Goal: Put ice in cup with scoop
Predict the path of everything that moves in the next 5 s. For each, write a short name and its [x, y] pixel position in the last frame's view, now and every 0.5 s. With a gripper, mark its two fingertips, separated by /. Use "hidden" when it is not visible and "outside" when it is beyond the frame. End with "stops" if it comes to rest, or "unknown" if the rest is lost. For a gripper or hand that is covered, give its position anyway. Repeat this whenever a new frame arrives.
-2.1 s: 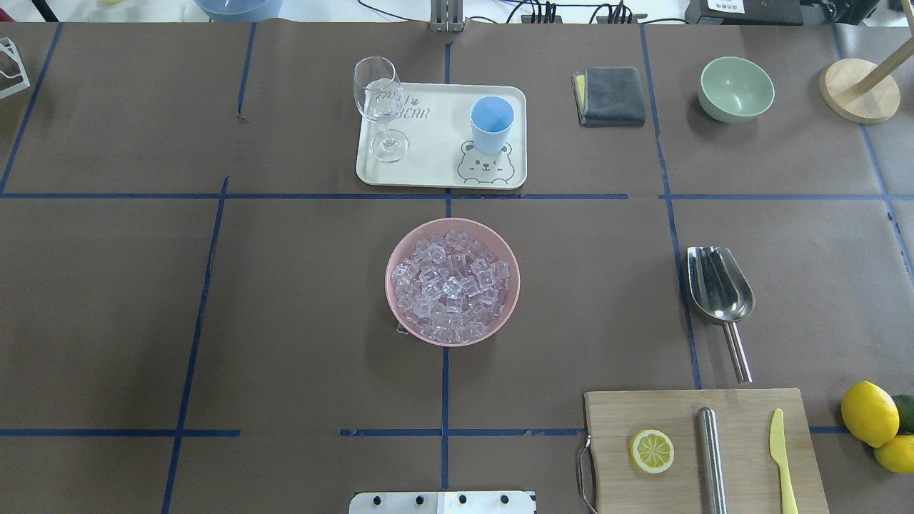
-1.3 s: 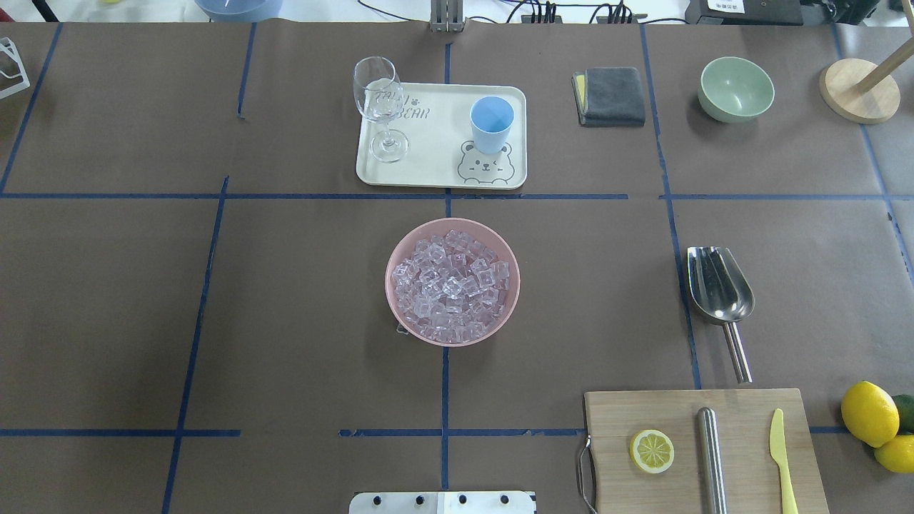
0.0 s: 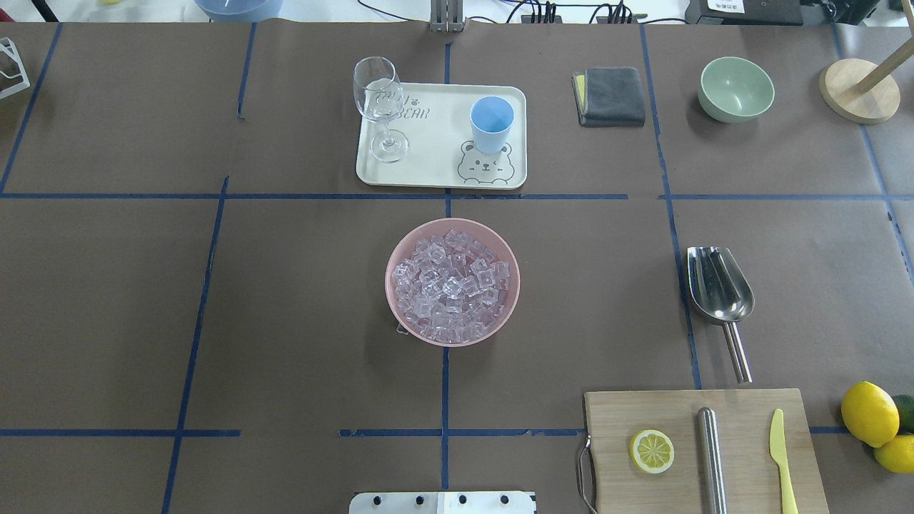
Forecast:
robot's left gripper: outside/[1, 98] [94, 88]/[121, 128] [265, 185]/[275, 234] [341, 244]/[343, 295] [379, 262]/[380, 312] [385, 261]/[386, 312] stops
robot's right gripper: outside outside outside [893, 224]/outside [848, 233]/[901, 226] [803, 267]/[854, 267] [748, 320]/[802, 321] [723, 348]/[775, 348] [713, 364]/[758, 363] [726, 370]/[741, 370] [728, 361]/[740, 359]

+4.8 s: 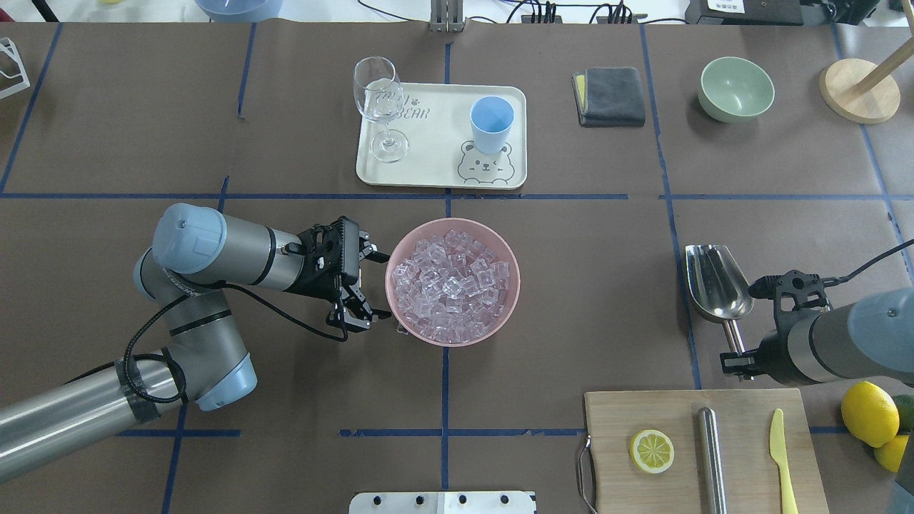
metal scoop: [720, 294] [701, 278] [686, 267] [647, 263] [598, 273] [555, 293] [515, 308] [491, 309] [477, 306] hidden hidden
robot's right gripper: [728, 368]/[740, 368] [731, 349]/[742, 344] [740, 334]/[748, 325] [718, 327]/[728, 317] [683, 335]/[693, 322] [645, 347]/[654, 333] [612, 351]/[620, 336] [603, 358]/[610, 343] [593, 357]/[600, 342] [568, 349]/[575, 335] [553, 350]/[559, 337]

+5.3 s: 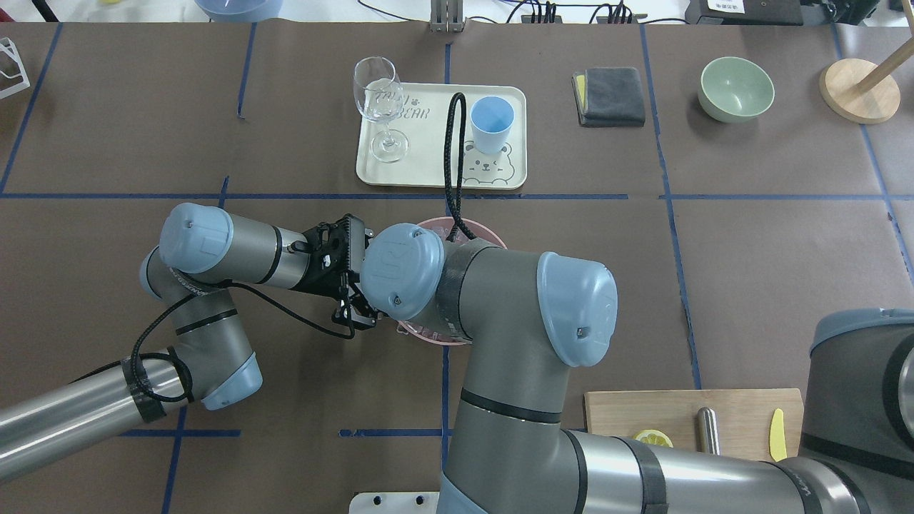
metal scoop: hidden hidden hidden [451, 288] [452, 284] [466, 262] [482, 231] [504, 183] [522, 143] [527, 134] [530, 128]
robot's right gripper: [543, 350]/[549, 336] [538, 347]/[544, 334] [539, 345]/[546, 332] [529, 335]/[536, 323] [529, 329]/[536, 318] [539, 318]/[547, 307] [548, 292]/[559, 283] [551, 261]/[564, 254] [556, 227]/[570, 222] [563, 197]/[576, 193] [565, 193]/[577, 187]

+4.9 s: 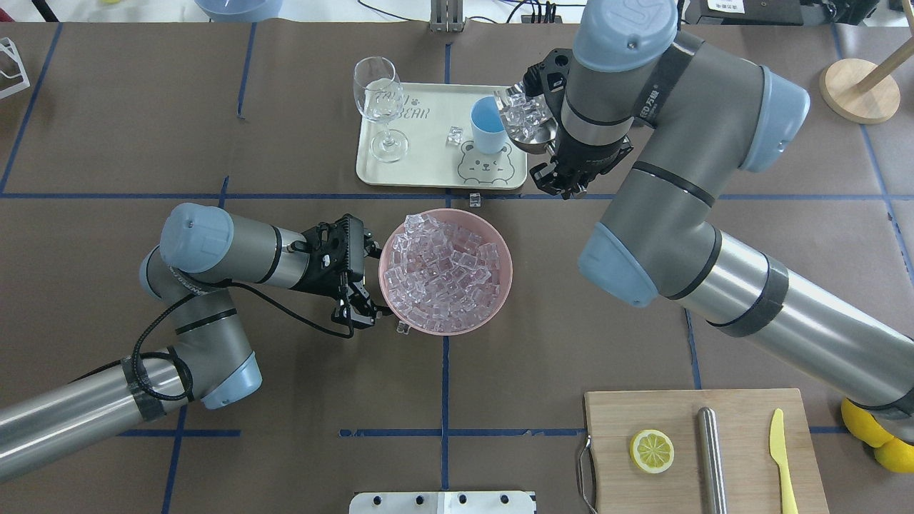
metal scoop: [531, 127] [527, 131] [534, 131] [537, 131] [531, 131] hidden hidden hidden hidden hidden [597, 106]
robot's right gripper: [565, 193]/[577, 188] [573, 192]/[585, 184] [594, 183]/[605, 174] [605, 186]/[616, 176] [604, 182]/[614, 171] [607, 177]/[617, 167] [611, 169]/[621, 158] [614, 163]/[624, 151] [611, 146]/[619, 134] [615, 127]/[624, 116] [645, 129]/[657, 121]

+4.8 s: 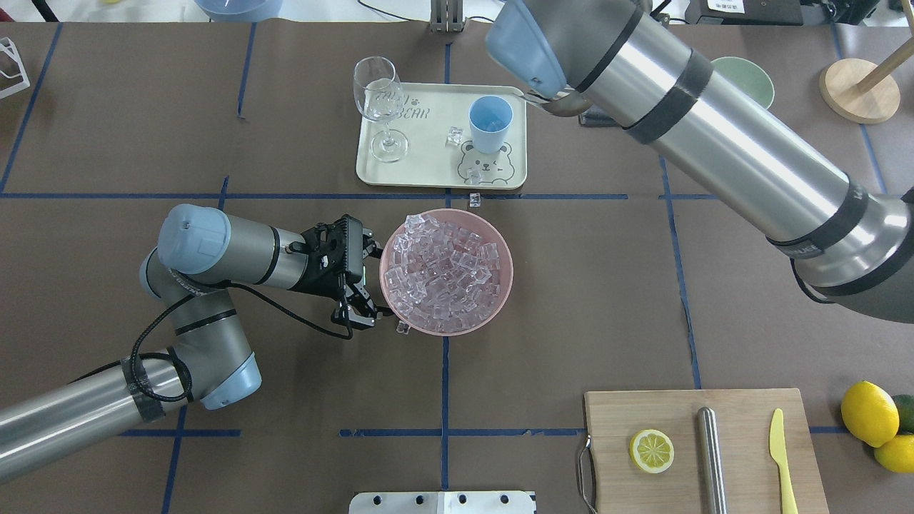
metal scoop: [566, 99] [634, 115] [685, 156] [718, 204] [736, 242] [736, 266] [725, 281] [716, 292] stops
robot's left gripper: [393, 258]/[394, 310] [393, 259]/[394, 310] [393, 258]/[394, 310] [393, 258]/[395, 310] [393, 258]/[395, 310] [393, 258]/[395, 310] [393, 259]/[395, 310] [393, 259]/[395, 310] [393, 259]/[395, 310] [391, 258]/[393, 309] [374, 245]/[376, 297]
robot's right gripper: [628, 121]/[638, 111] [677, 155]/[690, 149] [718, 228]/[732, 224] [731, 281]/[746, 280] [754, 320]/[767, 321] [732, 346]/[745, 346] [724, 357]/[737, 357] [719, 364]/[732, 365] [708, 364]/[737, 364] [712, 335]/[769, 336] [797, 278]/[851, 269]

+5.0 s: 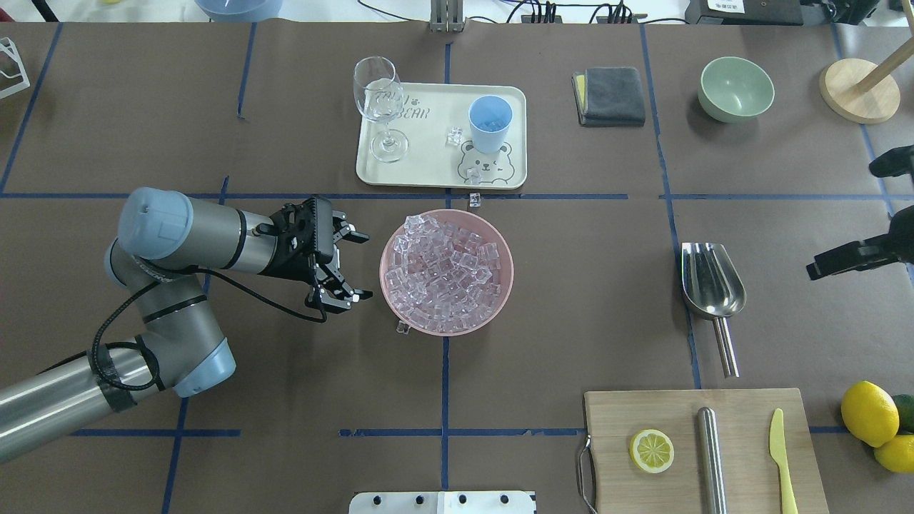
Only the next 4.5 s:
robot's left gripper: [369, 242]/[372, 293] [318, 196]/[323, 246] [233, 127]/[244, 177] [65, 60]/[90, 106] outside outside outside outside outside outside
robot's right gripper: [811, 275]/[866, 264] outside outside outside outside outside outside outside stops

